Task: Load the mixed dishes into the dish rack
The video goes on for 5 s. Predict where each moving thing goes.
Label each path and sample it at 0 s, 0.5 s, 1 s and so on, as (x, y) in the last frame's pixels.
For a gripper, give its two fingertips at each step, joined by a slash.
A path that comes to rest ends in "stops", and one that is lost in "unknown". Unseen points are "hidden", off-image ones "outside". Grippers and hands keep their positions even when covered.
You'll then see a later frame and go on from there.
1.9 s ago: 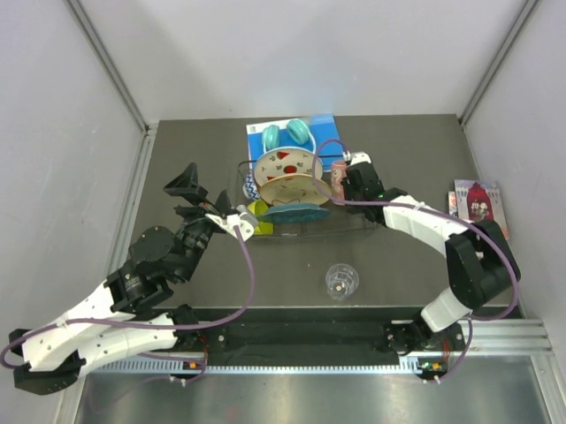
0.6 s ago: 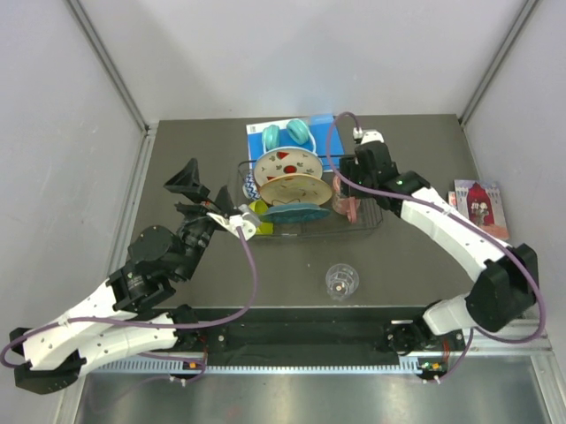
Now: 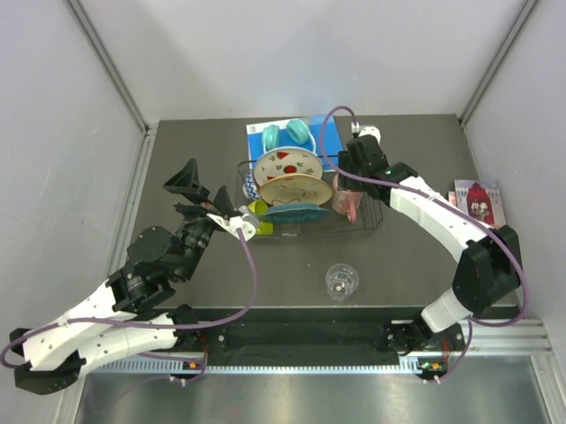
clear drinking glass: (341, 281) (341, 281) (341, 281) (341, 281) (341, 281) (341, 281) (341, 281) (339, 277) (331, 244) (323, 188) (313, 160)
beige plate: (295, 190) (295, 190) (295, 190) (295, 195) (296, 200) stops
robot's left gripper: (198, 160)/(225, 185) (197, 160)/(225, 185) (197, 162)/(224, 187) (196, 161)/(223, 185) (206, 159)/(232, 186) (244, 176)/(263, 211) (227, 177)/(252, 208) (222, 172)/(255, 197) (257, 107)/(289, 131) (281, 128)/(284, 123) (286, 149)/(290, 147)
robot's right gripper: (343, 182)/(364, 181) (339, 177)/(359, 178) (339, 169)/(359, 169) (354, 175)/(374, 175) (362, 174)/(384, 174) (358, 243)/(373, 239) (353, 281)/(366, 277) (350, 275)/(351, 275) (350, 229)/(350, 229) (326, 180)/(326, 180) (313, 157)/(313, 157)

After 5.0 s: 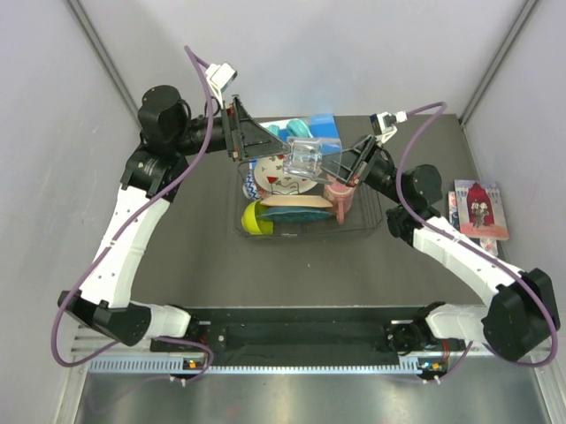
clear drinking glass: (312, 159) (310, 156) (307, 157) (303, 156) (302, 155) (322, 168) (365, 199) (369, 206) hidden hidden hidden
robot's left gripper: (286, 149)/(290, 147) (284, 150)/(289, 153) (290, 157)/(296, 163) (295, 154)/(300, 158) (292, 151)/(298, 158) (315, 162)/(327, 182) (352, 185)/(362, 204) (357, 195)/(367, 211) (354, 205)/(360, 226) (354, 204)/(358, 226) (351, 204)/(354, 227)
robot's right gripper: (311, 157)/(311, 157) (306, 154)/(306, 154) (304, 156)/(304, 156) (298, 157)/(298, 157) (310, 154)/(310, 155) (383, 167)/(403, 168) (466, 187)/(495, 203) (460, 193)/(490, 211) (456, 196)/(487, 214) (453, 196)/(483, 214) (449, 198)/(479, 215)

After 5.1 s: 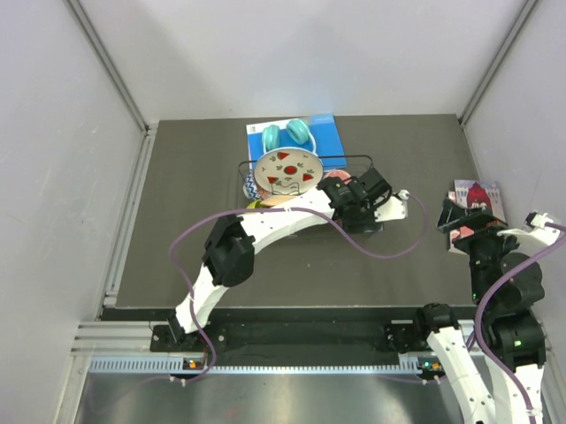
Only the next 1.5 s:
robot's left gripper: (352, 205)/(354, 227) (353, 197)/(357, 227) (354, 187)/(363, 218) (219, 138)/(254, 151)
robot's right gripper: (448, 198)/(479, 215) (447, 198)/(477, 215) (445, 199)/(476, 215) (413, 198)/(447, 209)

